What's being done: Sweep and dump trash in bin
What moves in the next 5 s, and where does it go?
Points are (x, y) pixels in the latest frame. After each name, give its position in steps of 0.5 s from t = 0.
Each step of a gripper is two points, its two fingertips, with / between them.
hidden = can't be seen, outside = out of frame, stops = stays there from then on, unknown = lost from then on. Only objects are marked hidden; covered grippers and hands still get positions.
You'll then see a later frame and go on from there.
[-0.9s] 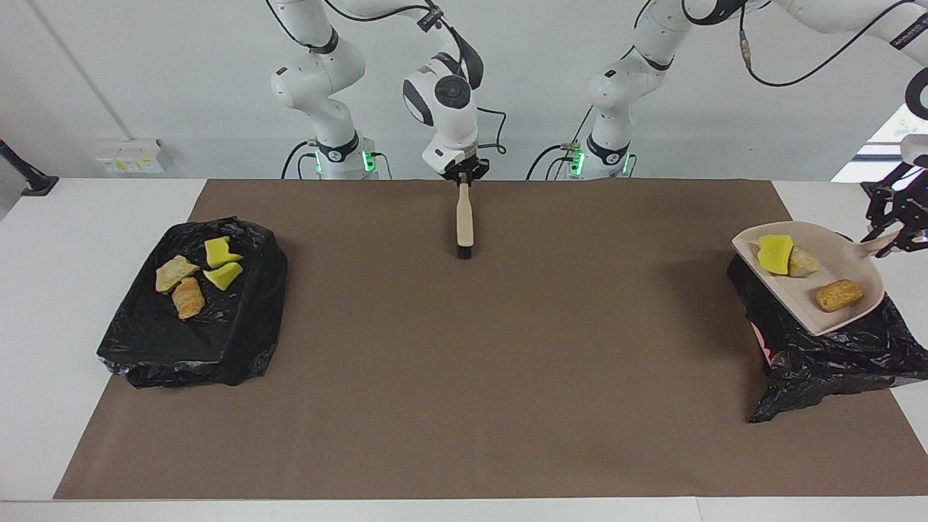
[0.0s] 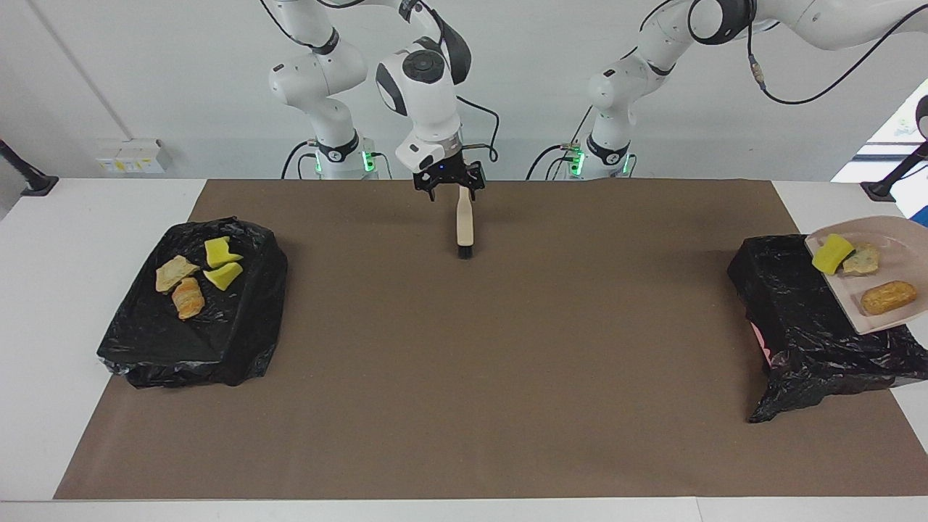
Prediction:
beige dustpan: (879, 271) (897, 267) (893, 268) (802, 299) (689, 333) (619, 344) (576, 345) (493, 345) (456, 346) stops
yellow sponge piece: (832, 254) (803, 266) (796, 267) hidden hidden (796, 267) stops
pale food scrap: (861, 261) (823, 283) (811, 301) stops
golden brown nugget: (889, 297) (840, 313) (833, 319) stops
robot's left gripper: outside outside outside (882, 260)/(894, 273) (723, 283)/(736, 293) (596, 284)/(610, 290) (505, 283)/(519, 285) (457, 291)/(470, 292) (452, 294)/(470, 295) (473, 295)/(515, 295) (583, 264)/(632, 266)
robot's right gripper: (436, 199)/(473, 198) (384, 200)/(426, 203) (324, 176)/(369, 180) (267, 168)/(312, 169) (220, 151)/(267, 154) (213, 149)/(261, 153) (205, 160)/(253, 164) (195, 160)/(246, 165) stops

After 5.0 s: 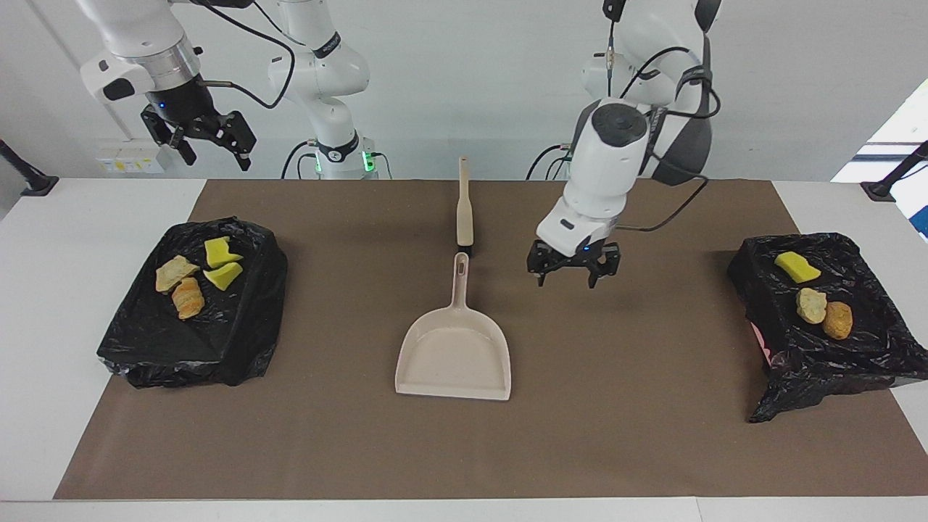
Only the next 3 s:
robot's left gripper: (585, 262)/(635, 264) (673, 179)/(728, 182) (699, 172)/(752, 178) (708, 171)/(761, 177) stops

